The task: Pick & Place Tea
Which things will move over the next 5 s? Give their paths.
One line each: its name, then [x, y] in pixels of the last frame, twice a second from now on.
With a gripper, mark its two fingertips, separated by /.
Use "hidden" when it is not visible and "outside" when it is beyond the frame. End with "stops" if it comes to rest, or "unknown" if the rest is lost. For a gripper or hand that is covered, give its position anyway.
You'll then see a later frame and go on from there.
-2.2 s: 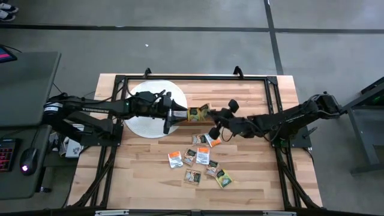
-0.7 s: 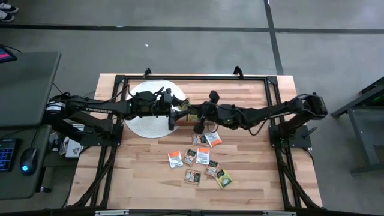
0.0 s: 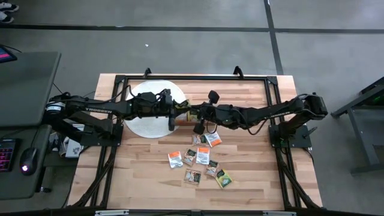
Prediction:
yellow-green tea packet: [183, 107] [182, 112] [181, 114] [182, 115] [182, 116] [182, 117] [182, 117] [183, 117] [185, 117] [188, 116] [199, 114]
robot's left gripper: [190, 108]/[190, 108] [189, 114]/[189, 114] [188, 120]/[188, 120] [187, 122]/[187, 122] [187, 124]/[187, 124] [186, 124]/[186, 124] [186, 124]/[186, 124] [186, 124]/[186, 124] [186, 125]/[186, 125] [186, 120]/[185, 128] [185, 116]/[185, 126]
robot's right gripper: [188, 107]/[189, 106] [193, 117]/[194, 111] [201, 113]/[200, 105] [194, 113]/[193, 105] [189, 120]/[186, 113] [186, 121]/[183, 113] [185, 121]/[183, 114] [185, 121]/[184, 119] [185, 119]/[185, 119] [188, 112]/[188, 112] [198, 109]/[198, 109]

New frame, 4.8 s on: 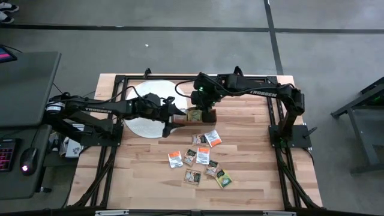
robot's left gripper: [186, 115]/[185, 125] [185, 115]/[185, 125] [181, 111]/[181, 121] [172, 102]/[173, 113] [170, 101]/[171, 111] [169, 101]/[170, 111] [169, 102]/[169, 113] [173, 115]/[172, 125] [173, 123]/[173, 134] [172, 126]/[172, 137] [173, 132]/[173, 143]
robot's right gripper: [196, 109]/[196, 109] [197, 108]/[197, 108] [197, 110]/[197, 110] [197, 111]/[197, 111] [196, 115]/[196, 115] [196, 118]/[196, 116] [200, 111]/[202, 107] [222, 137]/[221, 131] [228, 162]/[227, 156] [226, 167]/[225, 162] [226, 173]/[225, 165]

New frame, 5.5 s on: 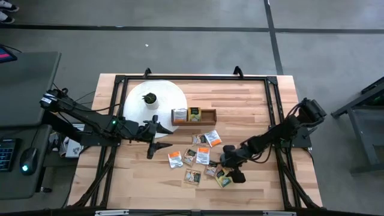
yellow-green tea packet: [224, 178] [223, 178] [223, 178] [223, 178] [223, 178] [221, 176] [221, 175] [221, 169] [216, 156] [208, 141] [199, 126]
robot's right gripper: [225, 175]/[223, 165] [223, 173]/[221, 163] [225, 175]/[223, 165] [224, 176]/[223, 166] [225, 175]/[223, 166] [224, 172]/[224, 166] [223, 170]/[223, 170] [225, 164]/[225, 164] [220, 151]/[220, 151] [203, 118]/[203, 118] [195, 111]/[195, 111]

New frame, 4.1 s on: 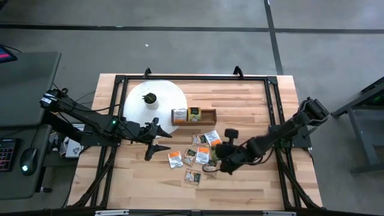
yellow-green tea packet: [215, 153] [206, 138] [197, 123] [193, 117] stops
robot's right gripper: [216, 146]/[216, 146] [200, 114]/[200, 114] [195, 111]/[195, 111] [194, 108]/[194, 108] [194, 110]/[194, 110] [193, 114]/[193, 114] [193, 112]/[193, 112] [193, 111]/[193, 111] [196, 112]/[196, 112] [194, 113]/[194, 113] [193, 116]/[194, 111]

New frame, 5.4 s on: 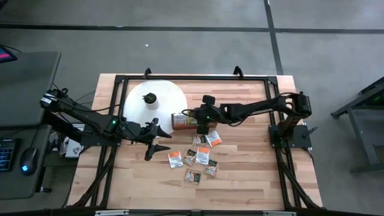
robot's right gripper: [194, 117]/[195, 112] [194, 119]/[194, 119] [194, 119]/[194, 119] [194, 123]/[194, 123] [194, 120]/[194, 120] [192, 124]/[192, 124] [203, 139]/[203, 139] [207, 143]/[205, 137] [211, 138]/[210, 130] stops

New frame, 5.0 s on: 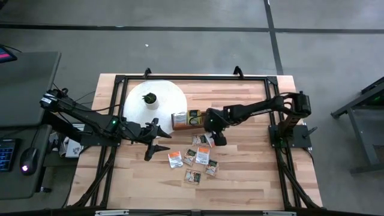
robot's right gripper: [210, 138]/[209, 130] [209, 136]/[208, 129] [208, 139]/[207, 131] [204, 139]/[207, 133] [207, 140]/[212, 134] [208, 143]/[215, 137] [210, 142]/[215, 138] [211, 143]/[216, 139] [213, 142]/[215, 141] [214, 138]/[214, 138] [212, 138]/[213, 137]

